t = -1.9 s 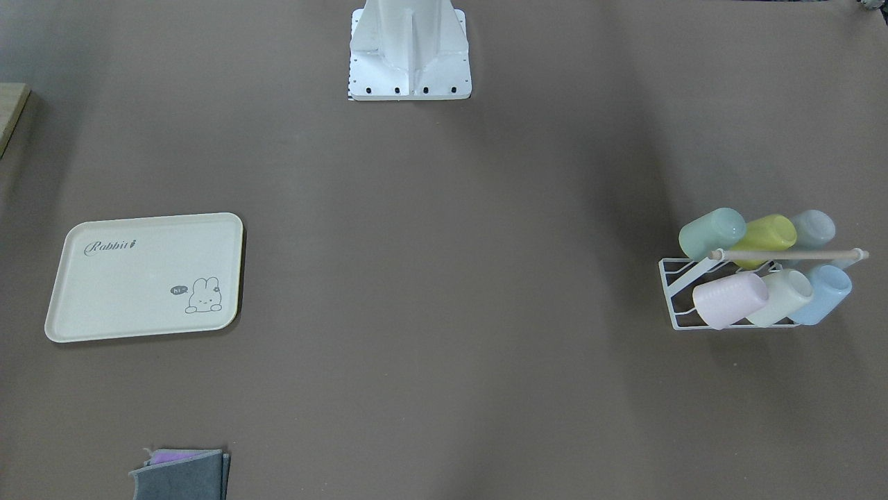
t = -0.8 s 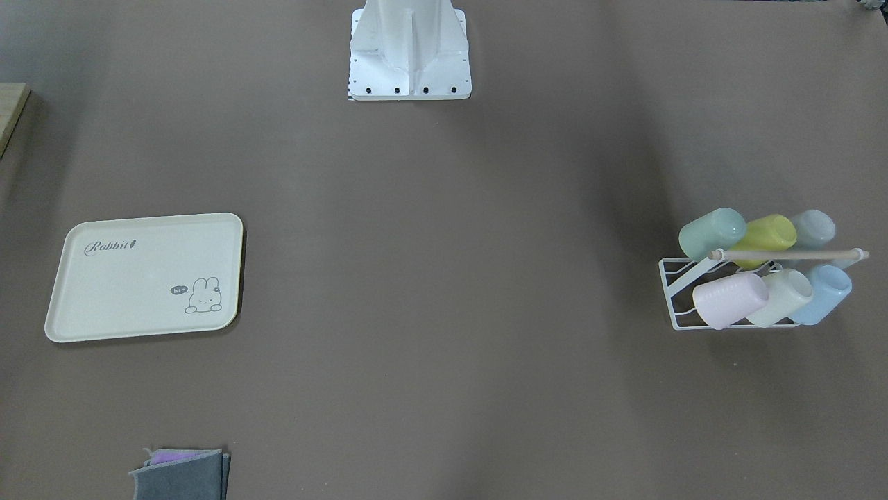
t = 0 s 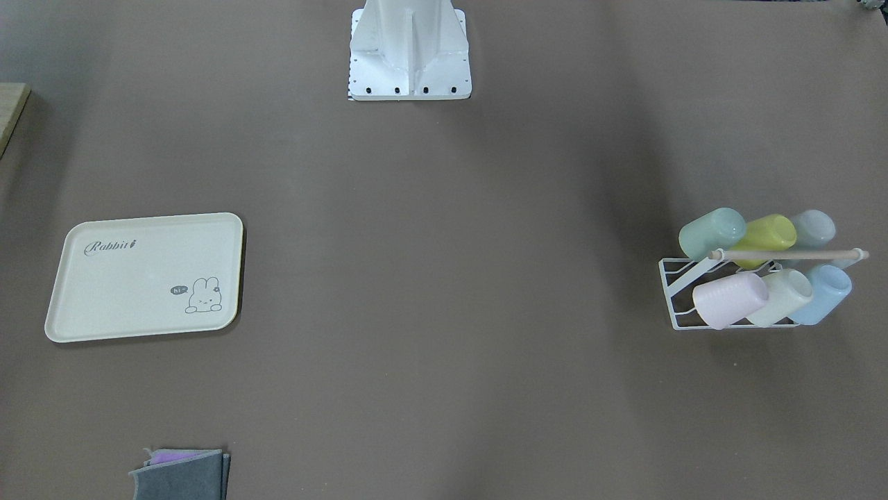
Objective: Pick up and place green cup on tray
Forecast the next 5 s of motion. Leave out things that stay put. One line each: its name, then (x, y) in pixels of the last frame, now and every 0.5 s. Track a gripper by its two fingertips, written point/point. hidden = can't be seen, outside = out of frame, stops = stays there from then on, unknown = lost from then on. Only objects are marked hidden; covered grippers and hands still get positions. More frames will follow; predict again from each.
robot's left gripper: outside outside outside outside/(830, 150) (851, 110)/(785, 92) (803, 101)/(743, 78) (747, 125)/(700, 99) (704, 130)/(675, 109) (685, 127)/(675, 111) (676, 135)/(691, 123) (676, 146)/(706, 133)
robot's right gripper: outside outside outside outside outside outside (46, 252)/(1, 256) (69, 258)/(27, 263) (73, 265)/(46, 268) (65, 267)/(59, 268) (66, 268)/(65, 268)

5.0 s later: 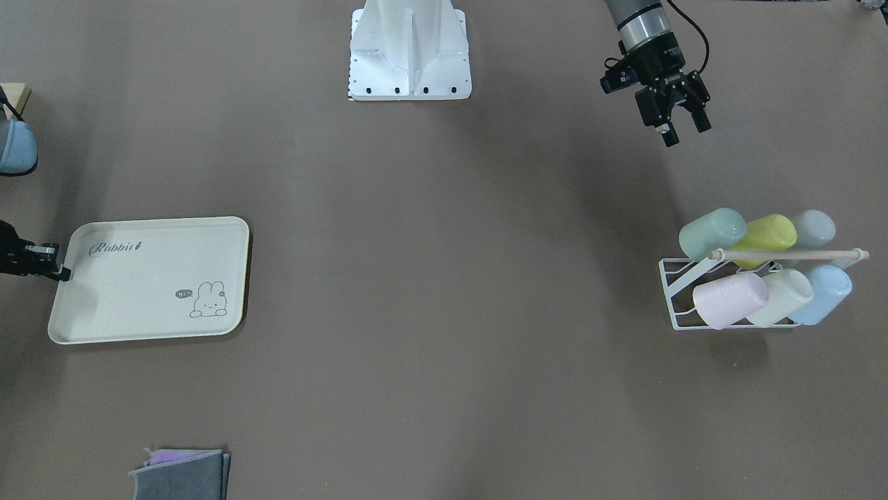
white rabbit tray: (151, 279) (198, 265) (279, 250) (380, 234) (420, 237) (431, 249) (437, 256) stops
robot's left gripper: (676, 145)/(705, 132) (679, 157)/(711, 142) (678, 166)/(714, 153) (670, 168)/(713, 156) (670, 172)/(713, 160) (671, 181)/(715, 169) (683, 193)/(726, 180) (680, 205)/(724, 192) (686, 209)/(730, 195) (686, 213)/(730, 198) (686, 218)/(729, 203)
robot's right gripper: (65, 268)/(64, 268) (91, 264)/(89, 264) (205, 235)/(203, 235) (314, 215)/(312, 215) (346, 224)/(344, 224) (351, 236)/(349, 236) (313, 252)/(289, 254) (167, 266)/(110, 277) outside outside outside

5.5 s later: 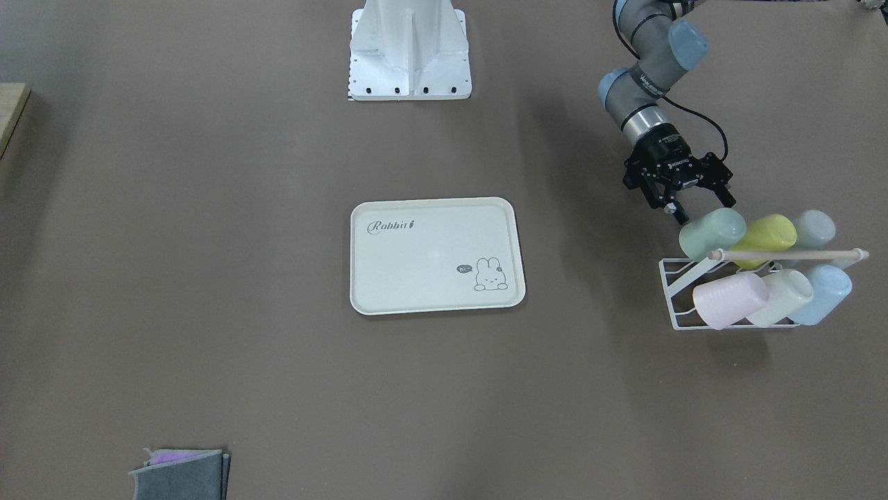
green cup: (712, 232) (713, 233) (715, 233) (716, 233) (719, 235) (722, 237) (724, 236) (722, 233) (721, 231) (728, 227) (744, 219)
robot's left gripper: (689, 222)/(731, 207) (699, 226)/(740, 209) (700, 232)/(741, 215) (700, 236)/(740, 219) (706, 238)/(745, 221) (716, 240)/(744, 227) (713, 238)/(741, 226) (712, 234)/(740, 223) (711, 232)/(740, 220) (713, 232)/(743, 220) (733, 224)/(764, 211)

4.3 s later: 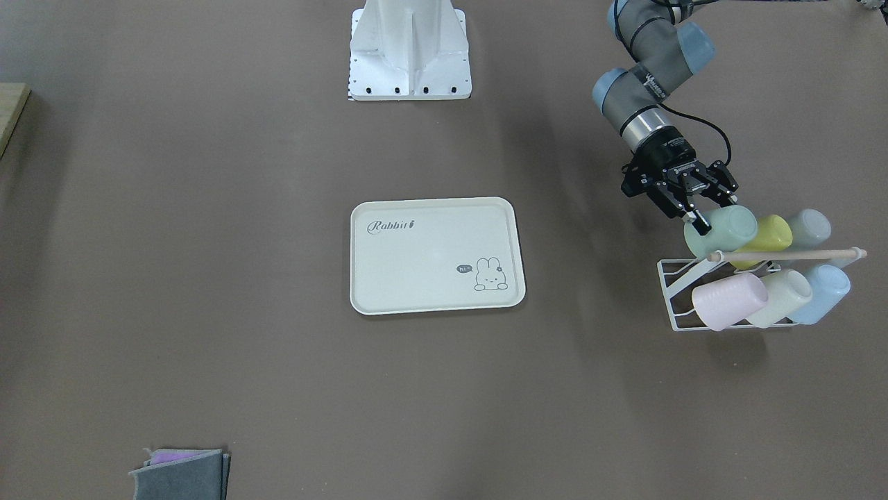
green cup: (720, 231) (737, 223) (752, 215) (745, 203) (738, 192) (705, 186) (667, 181) (626, 184) (598, 184) (559, 177) (490, 209)
robot's left gripper: (711, 232)/(740, 220) (723, 231)/(754, 218) (743, 213)/(775, 200) (764, 192)/(794, 182) (748, 186)/(768, 183) (720, 179)/(717, 181) (692, 182)/(669, 179) (651, 193)/(623, 180) (619, 196)/(590, 180) (576, 191)/(546, 171) (512, 214)/(482, 191)

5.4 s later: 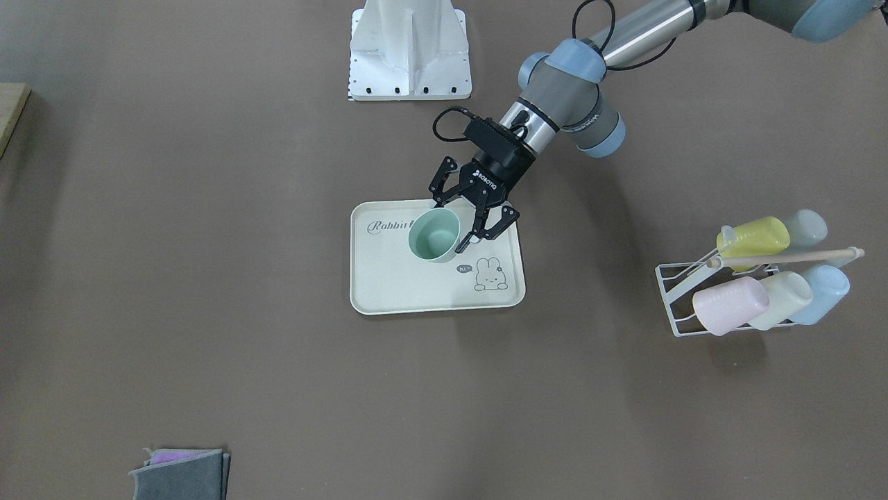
robot's left gripper: (458, 249)/(430, 224) (451, 263)/(424, 239) (449, 258)/(424, 235) (449, 257)/(425, 234) (449, 249)/(425, 225) (452, 245)/(429, 221) (454, 247)/(431, 224) (465, 242)/(433, 209) (493, 216)/(459, 181) (528, 191)/(489, 156) (589, 201)/(537, 168)

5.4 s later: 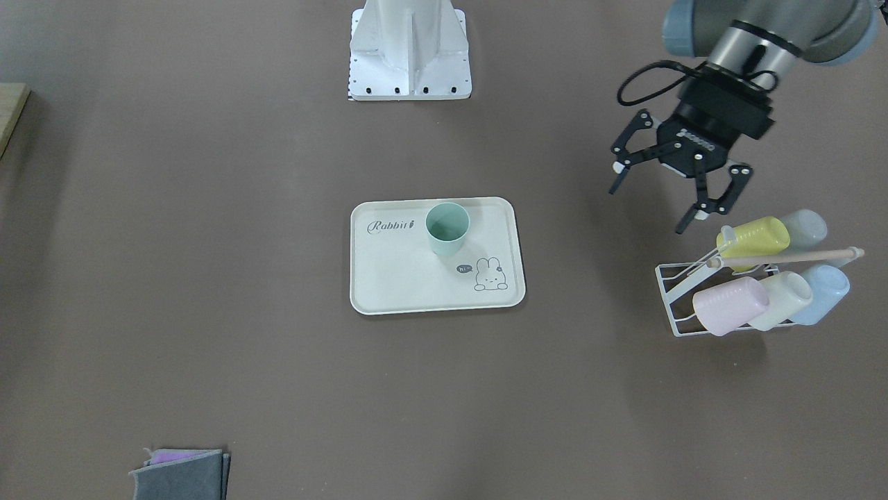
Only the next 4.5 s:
robot's left gripper: (674, 229)/(614, 193) (820, 244)/(753, 206) outside outside outside outside outside outside stops

